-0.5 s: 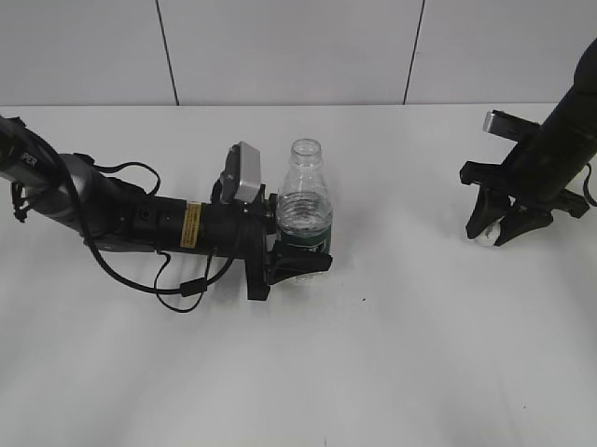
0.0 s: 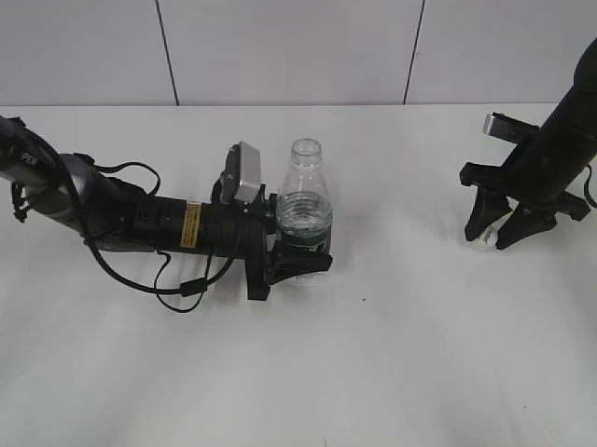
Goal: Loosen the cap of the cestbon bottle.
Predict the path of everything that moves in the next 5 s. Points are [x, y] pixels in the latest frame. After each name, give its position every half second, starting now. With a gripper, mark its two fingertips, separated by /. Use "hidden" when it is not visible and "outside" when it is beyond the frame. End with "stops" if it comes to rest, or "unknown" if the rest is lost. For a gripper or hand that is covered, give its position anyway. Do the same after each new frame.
robot's left gripper: [325, 234]/[329, 260] [325, 234]/[329, 260] [325, 229]/[330, 256] [326, 218]/[333, 248] [333, 168]/[339, 200] [322, 71]/[335, 100] outside/[171, 11] [50, 116]/[97, 119] [24, 164]/[75, 165] [14, 141]/[64, 144] outside
robot's right gripper: [469, 235]/[495, 242] [465, 222]/[497, 231] [467, 163]/[499, 172] [467, 159]/[499, 169] [467, 159]/[499, 169] [480, 128]/[513, 136] [487, 100]/[520, 106] [499, 104]/[533, 107] [524, 81]/[561, 83] [593, 140]/outside outside

